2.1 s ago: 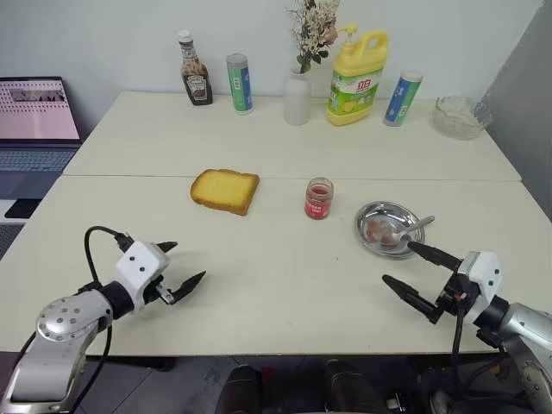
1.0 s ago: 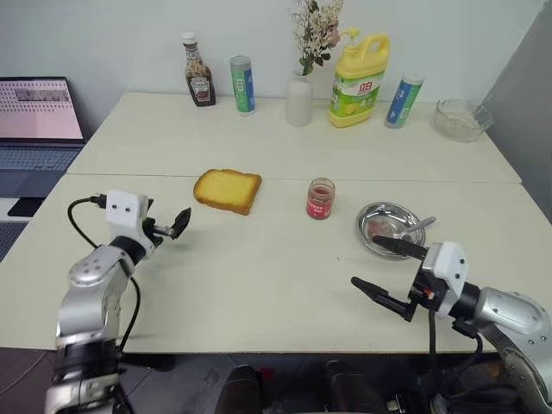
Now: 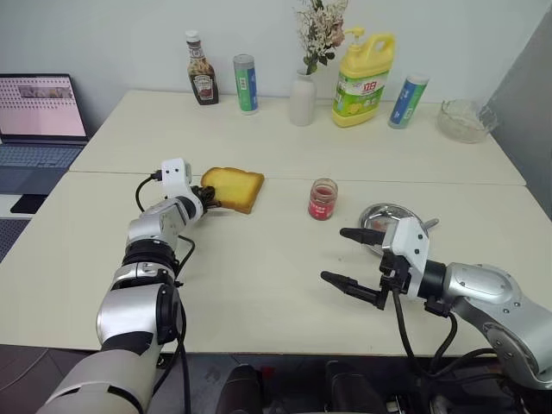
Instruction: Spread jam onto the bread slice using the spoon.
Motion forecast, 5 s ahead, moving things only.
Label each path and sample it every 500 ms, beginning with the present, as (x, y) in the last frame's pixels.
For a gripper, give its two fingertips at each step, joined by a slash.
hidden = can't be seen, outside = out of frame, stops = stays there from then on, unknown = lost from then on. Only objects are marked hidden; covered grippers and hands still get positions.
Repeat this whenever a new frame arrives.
toasted bread slice: (232, 189) (227, 216) (269, 270) (282, 268) stops
metal spoon: (406, 232) (406, 232) (406, 232) (406, 232) (406, 232) (406, 232) (406, 232) (405, 232) (401, 231) (409, 221) (378, 165)
left gripper: (212, 190)/(209, 194) (205, 204)/(202, 208) (256, 247)/(251, 249) (265, 246)/(258, 241) (256, 242)/(241, 222) (280, 249)/(267, 207) (312, 279)/(307, 230) (310, 277)/(306, 229) (309, 276)/(304, 229) (297, 257)/(286, 214) (265, 244)/(246, 208)
right gripper: (320, 274)/(340, 231) (348, 285)/(367, 246) (351, 308)/(369, 266) (348, 311)/(366, 269) (346, 310)/(364, 268) (411, 246)/(445, 233) (427, 216)/(433, 221) (421, 213)/(425, 221) (418, 210)/(421, 218) (429, 192)/(433, 201) (395, 123)/(399, 134)

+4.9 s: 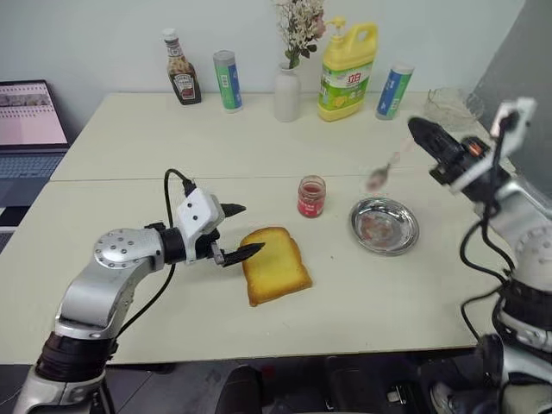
metal spoon: (389, 166) (336, 161) (323, 172) (323, 184) (327, 184) (328, 182) (328, 180) (329, 178) (329, 177) stops
left gripper: (265, 243)/(246, 208) (268, 245)/(248, 210) (281, 246)/(261, 210) (283, 247)/(263, 212) (283, 247)/(263, 211) (283, 245)/(263, 209) (285, 242)/(265, 206) stops
right gripper: (410, 122)/(414, 134) (334, 129)/(339, 135) (314, 143)/(320, 149) (310, 163)/(316, 161) (320, 160)/(325, 164) (326, 157)/(331, 165) (331, 153)/(335, 162) (335, 150)/(339, 159) (340, 146)/(343, 157) (343, 144)/(346, 155) (347, 142)/(350, 153)

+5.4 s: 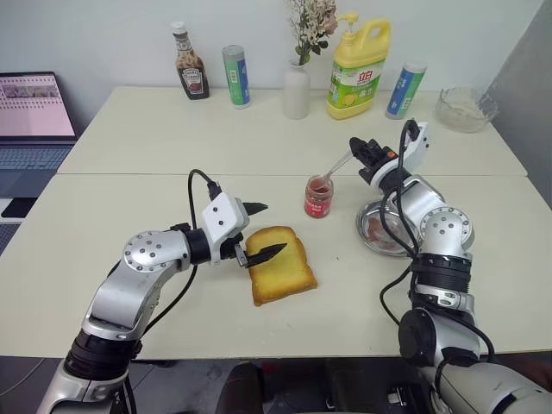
metal spoon: (331, 172) (337, 168) (336, 170) (335, 174) (337, 170) (314, 174) (288, 196) (279, 214) (270, 232) (272, 236) (275, 241)
left gripper: (287, 243)/(268, 206) (288, 244)/(269, 207) (287, 245)/(268, 208) (286, 240)/(266, 204) (284, 229)/(262, 194) (263, 243)/(239, 208) (248, 268)/(223, 233) (250, 276)/(226, 240) (251, 285)/(228, 248) (248, 287)/(225, 249) (244, 289)/(221, 252)
right gripper: (350, 140)/(354, 151) (357, 135)/(360, 147) (354, 134)/(357, 146) (356, 141)/(359, 152) (362, 142)/(364, 154) (334, 136)/(339, 149) (297, 156)/(302, 165) (277, 181)/(282, 183) (258, 207)/(261, 201) (269, 209)/(273, 207) (282, 210)/(287, 215)

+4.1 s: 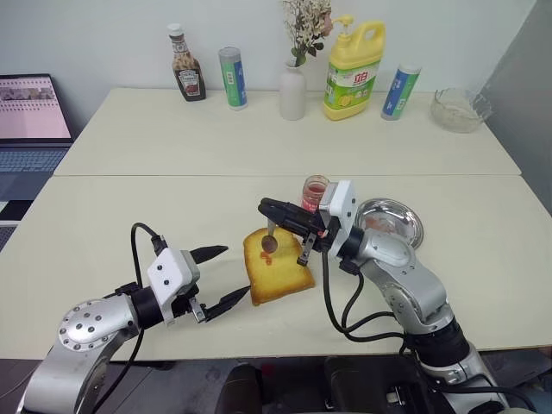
metal spoon: (270, 233) (273, 237) (276, 242) (283, 249) (289, 242) (289, 256) (278, 235) (281, 241) (286, 244) (288, 246) (289, 253)
left gripper: (251, 285)/(229, 248) (247, 287)/(225, 250) (243, 289)/(221, 252) (241, 291)/(219, 254) (241, 294)/(220, 257) (241, 297)/(221, 258) (242, 298)/(222, 259) (243, 298)/(222, 259) stops
right gripper: (259, 208)/(262, 201) (272, 209)/(276, 209) (285, 210)/(289, 216) (298, 217)/(302, 227) (306, 213)/(310, 223) (302, 222)/(307, 232) (290, 201)/(294, 211) (296, 211)/(301, 220) (303, 214)/(308, 224) (306, 216)/(310, 226) (307, 223)/(312, 232)

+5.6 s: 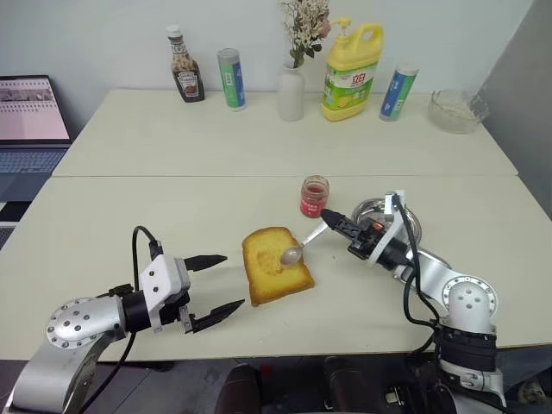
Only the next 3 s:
metal spoon: (303, 246) (386, 220) (415, 217) (406, 220) (399, 223) stops
left gripper: (245, 299)/(228, 258) (293, 266)/(283, 216) (316, 266)/(307, 216) (314, 263)/(305, 214) (304, 258)/(293, 212) (288, 250)/(273, 209) (261, 249)/(243, 211)
right gripper: (321, 211)/(326, 221) (412, 194)/(416, 205) (442, 198)/(446, 207) (430, 196)/(448, 202) (421, 196)/(451, 196) (421, 197)/(453, 190) (414, 219)/(446, 199)

